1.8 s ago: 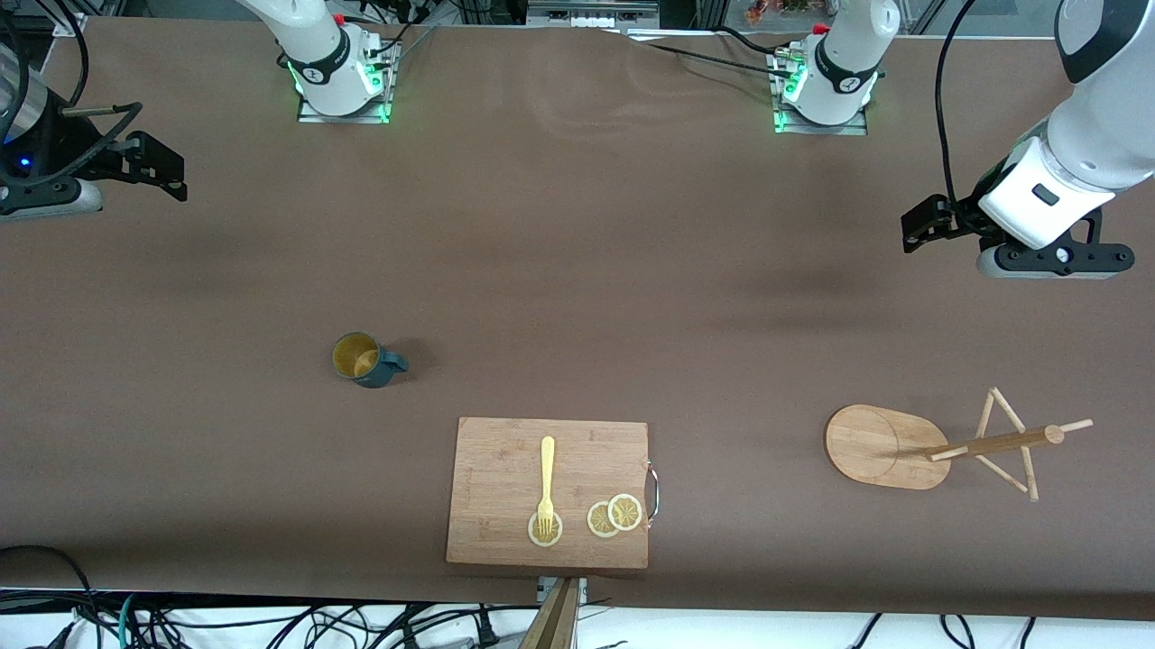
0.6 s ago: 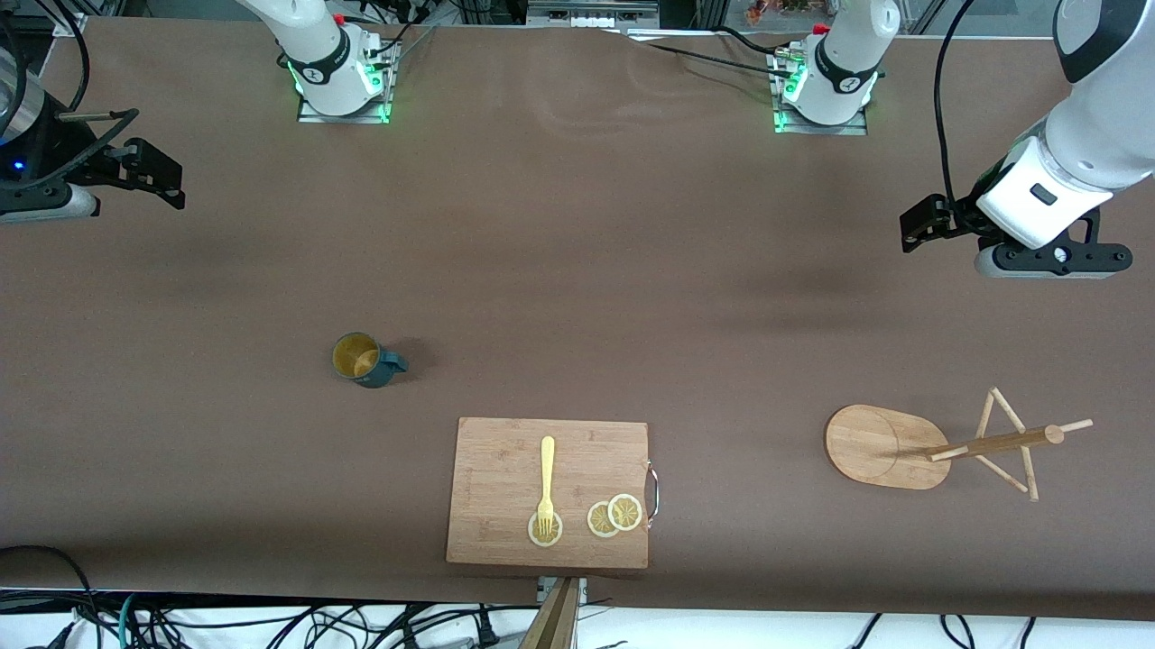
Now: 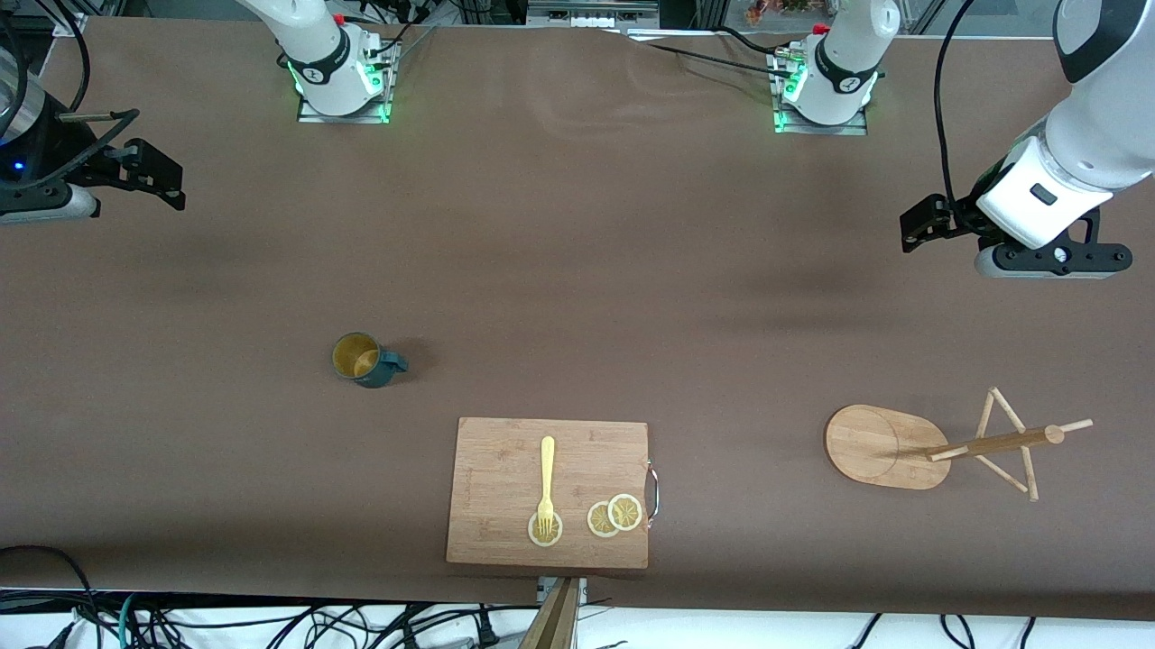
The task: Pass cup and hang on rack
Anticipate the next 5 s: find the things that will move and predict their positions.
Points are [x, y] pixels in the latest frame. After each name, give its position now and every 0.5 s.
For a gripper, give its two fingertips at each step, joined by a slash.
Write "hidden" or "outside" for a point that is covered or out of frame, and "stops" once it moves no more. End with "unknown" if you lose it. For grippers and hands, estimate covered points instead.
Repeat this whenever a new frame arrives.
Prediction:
teal cup with yellow interior: [366, 361] [366, 361] [366, 361] [366, 361] [366, 361] [366, 361] [366, 361] [366, 361] [372, 361] [430, 349] [533, 315]
robot's right gripper: [101, 210]/[179, 204] [102, 210]/[179, 204] [103, 213]/[180, 206] [122, 245]/[191, 239] [196, 273]/[255, 268] [256, 323]/[309, 317] [292, 361]/[341, 357] [317, 365]/[350, 362] [338, 361]/[349, 361] [393, 356]/[395, 356] [498, 317]/[500, 316]

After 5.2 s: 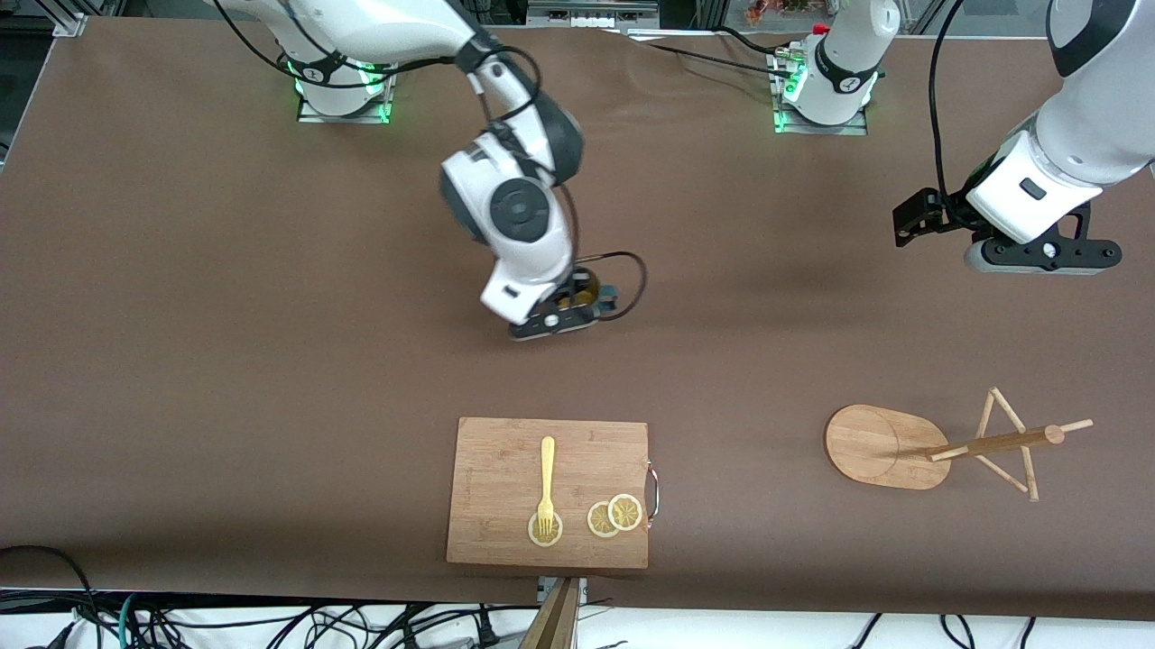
teal cup with yellow interior: [583, 296] [650, 266] [665, 265] stops
robot's left gripper: [900, 238]/[970, 241] [899, 237]/[969, 240] [899, 236]/[969, 239] [899, 235]/[969, 238] [866, 210]/[930, 228] [849, 162]/[894, 200] [834, 171]/[848, 219] [800, 190]/[801, 241] [750, 218]/[747, 268] [711, 237]/[710, 283] [707, 244]/[706, 289]
robot's right gripper: [551, 302]/[553, 301] [626, 268]/[628, 267] [642, 266]/[644, 265] [636, 269]/[653, 267] [597, 267]/[644, 265] [421, 312]/[483, 320] [232, 286]/[297, 291] [171, 244]/[237, 248] [133, 224]/[201, 225] [130, 215]/[198, 217] [115, 220]/[186, 224]

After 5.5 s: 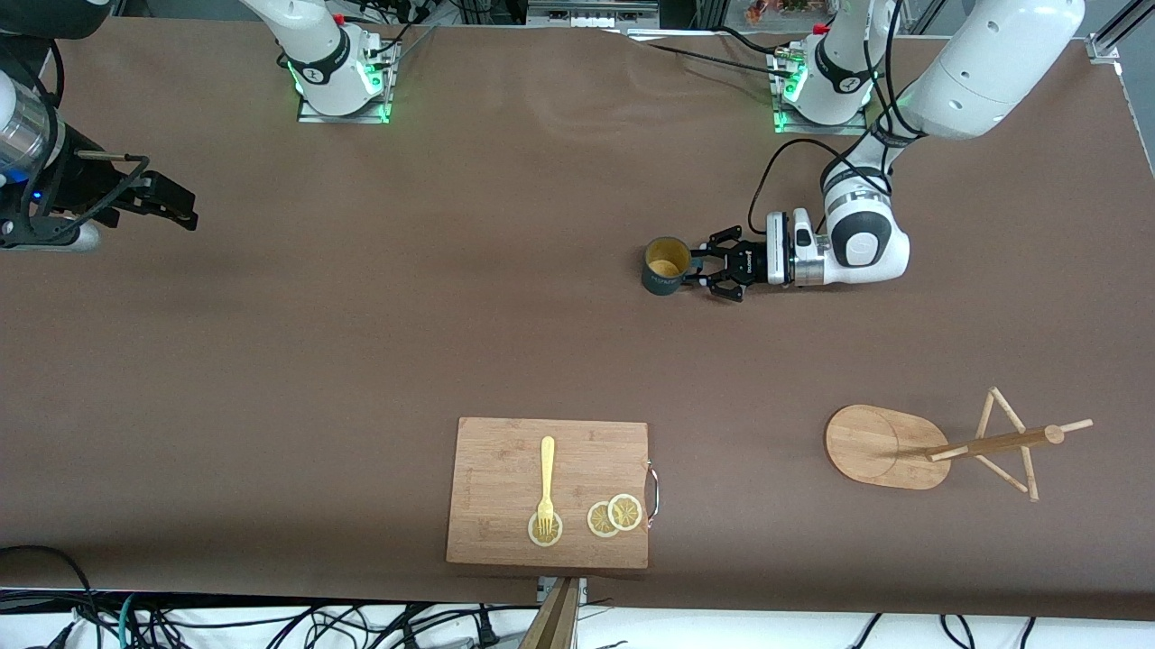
teal cup with yellow interior: [668, 265] [668, 270] [694, 275] [763, 290] [823, 292] [875, 294] [924, 315] [956, 335] [981, 352] [993, 366] [991, 379]
robot's left gripper: [686, 255]/[686, 280] [688, 267]/[689, 277] [699, 272]/[700, 283] [787, 283]/[789, 294] [856, 284]/[856, 295] [905, 283]/[902, 291] [948, 308]/[940, 315] [991, 322]/[980, 327] [1003, 342]/[990, 344] [1024, 357]/[1009, 358] [1011, 369]/[997, 370]

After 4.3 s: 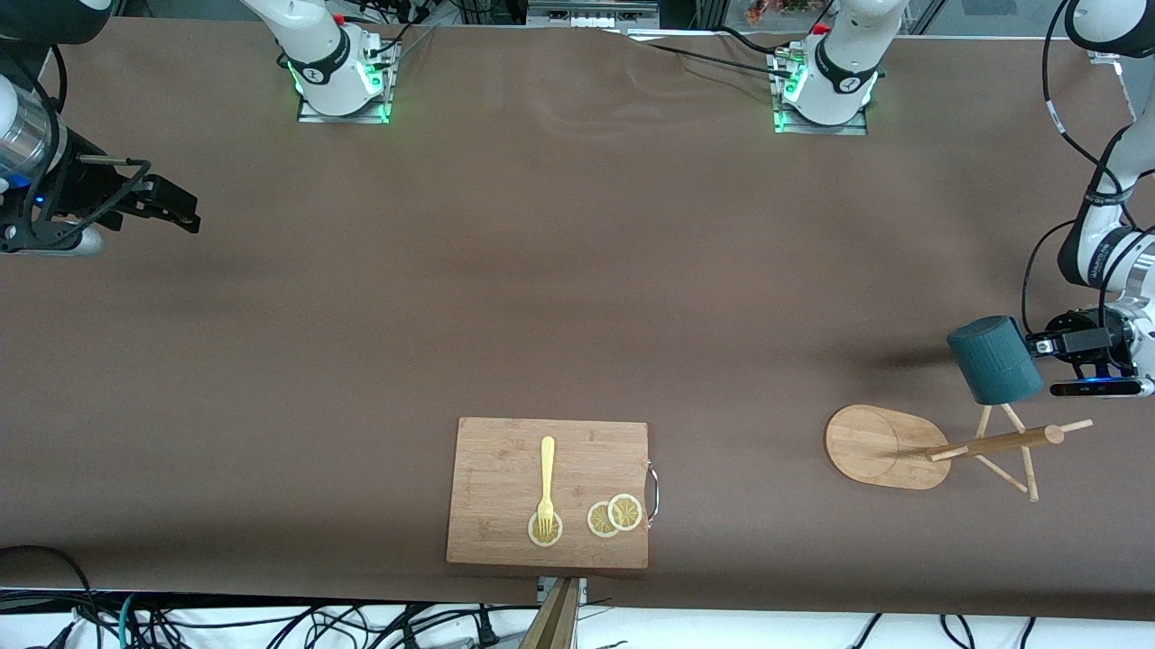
teal cup with yellow interior: [994, 361] [992, 373] [993, 384] [1000, 390] [992, 397] [984, 402] stops
robot's left gripper: [1020, 350]/[1006, 352] [1016, 362]/[1001, 363] [1013, 374]/[999, 375] [1020, 378]/[1005, 380] [1016, 379]/[1002, 382] [1065, 367]/[1008, 380] [1085, 340]/[1028, 358] [1089, 296]/[1058, 318] [1045, 288]/[1057, 317] [990, 280]/[1034, 317] [929, 280]/[996, 307]

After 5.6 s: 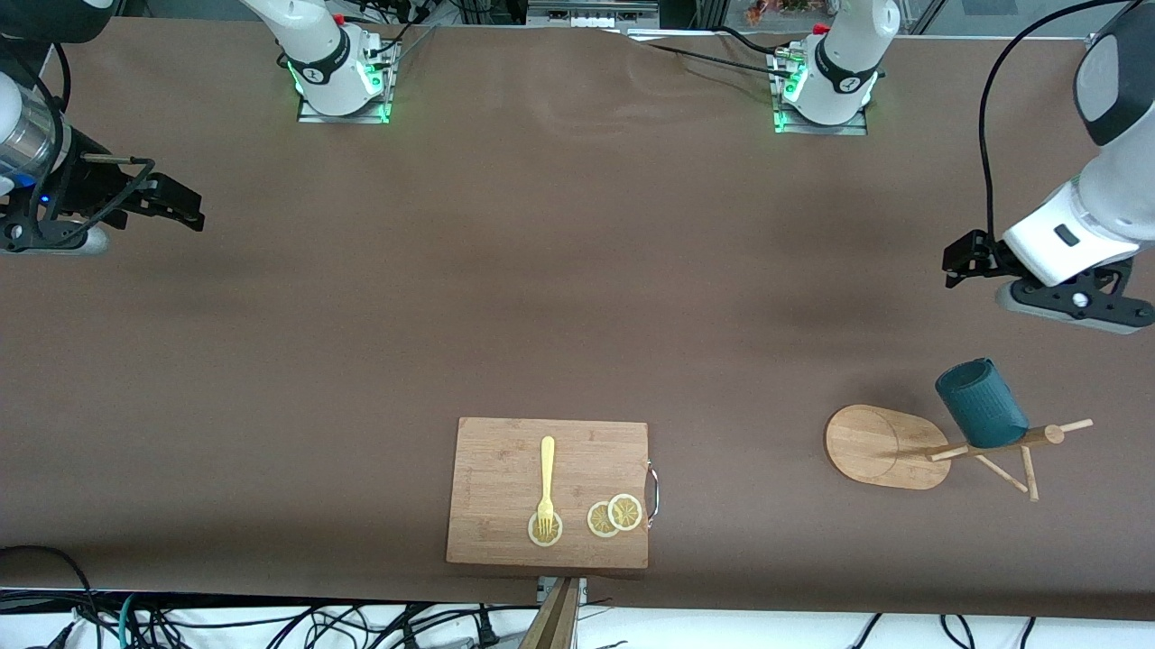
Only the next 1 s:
robot's left gripper: [950, 281]/[1023, 296] [938, 257]/[1008, 269] [943, 244]/[1015, 256]

